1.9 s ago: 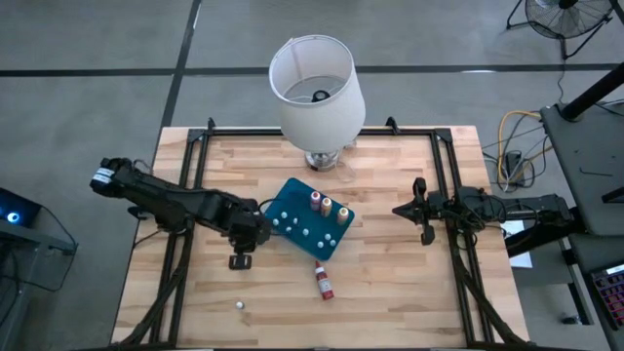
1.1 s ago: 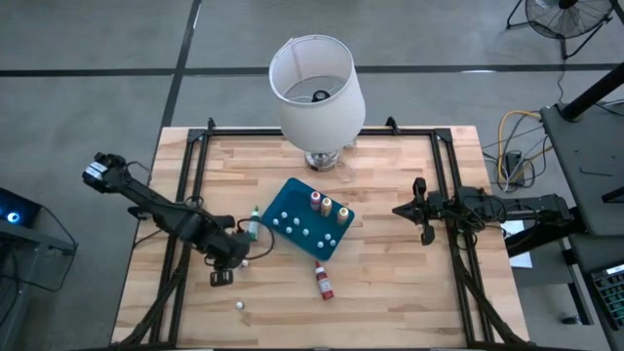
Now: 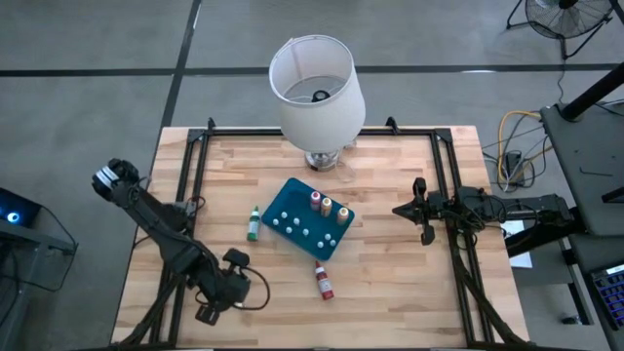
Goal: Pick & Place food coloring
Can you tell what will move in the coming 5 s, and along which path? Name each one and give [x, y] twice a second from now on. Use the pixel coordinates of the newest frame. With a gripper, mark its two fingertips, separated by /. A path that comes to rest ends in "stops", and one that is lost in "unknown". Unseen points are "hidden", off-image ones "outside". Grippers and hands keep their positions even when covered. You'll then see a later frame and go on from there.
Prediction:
robot's left gripper: [240, 297]/[237, 303] [242, 302]/[236, 313] [240, 304]/[232, 318] [241, 300]/[234, 313] [244, 299]/[237, 313] [247, 300]/[240, 313] [248, 302]/[242, 315] [247, 303]/[242, 314] [245, 307]/[242, 313] [246, 308]/[245, 311] [261, 286]/[260, 289]

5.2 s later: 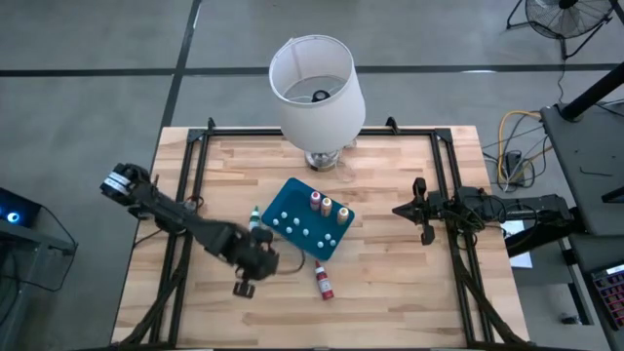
robot's left gripper: [270, 269]/[269, 272] [287, 227]/[287, 230] [289, 192]/[289, 195] [298, 194]/[298, 197] [298, 206]/[298, 209] [298, 211]/[298, 213] [297, 212]/[297, 215] [298, 213]/[298, 215] [299, 213]/[300, 217] [298, 211]/[300, 218] [293, 206]/[294, 214]

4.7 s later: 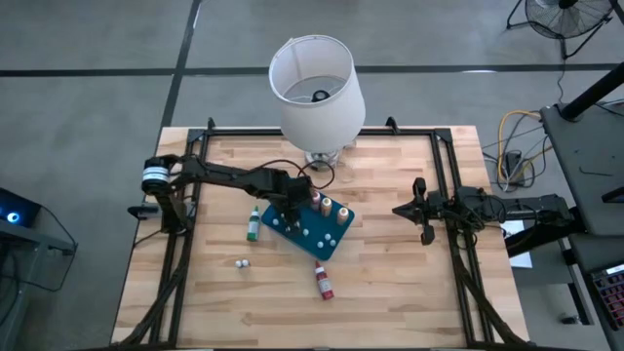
robot's left gripper: [299, 208]/[301, 216] [287, 207]/[288, 215] [275, 223]/[274, 232] [263, 236]/[262, 246] [243, 245]/[243, 254] [238, 259]/[237, 268] [238, 257]/[238, 266] [240, 261]/[240, 270] [243, 262]/[244, 271] [243, 262]/[244, 269] [242, 263]/[243, 266]

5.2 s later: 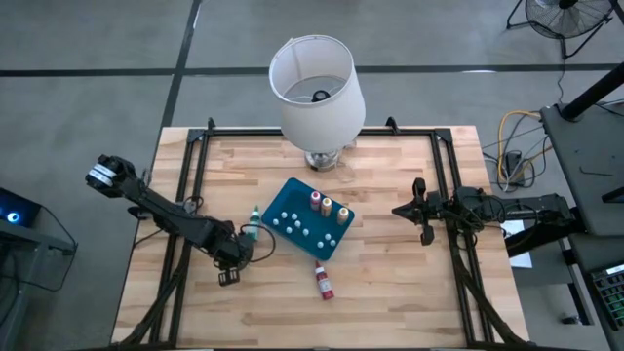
robot's left gripper: [239, 261]/[239, 263] [245, 244]/[245, 247] [266, 226]/[266, 228] [292, 217]/[292, 220] [308, 218]/[308, 221] [314, 221]/[313, 224] [317, 221]/[316, 224] [320, 226]/[319, 229] [316, 229]/[316, 232] stops

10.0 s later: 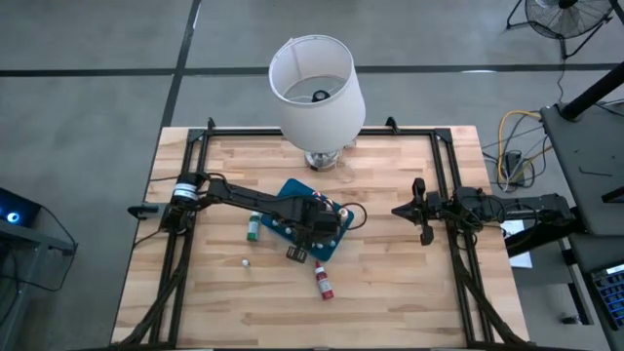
robot's left gripper: [314, 232]/[312, 237] [297, 231]/[295, 237] [267, 245]/[265, 251] [243, 250]/[242, 256] [246, 257]/[245, 263] [248, 259]/[247, 264] [252, 263]/[251, 268] [250, 264]/[249, 269] [253, 263]/[253, 266] [274, 238]/[273, 241] [280, 222]/[279, 225]

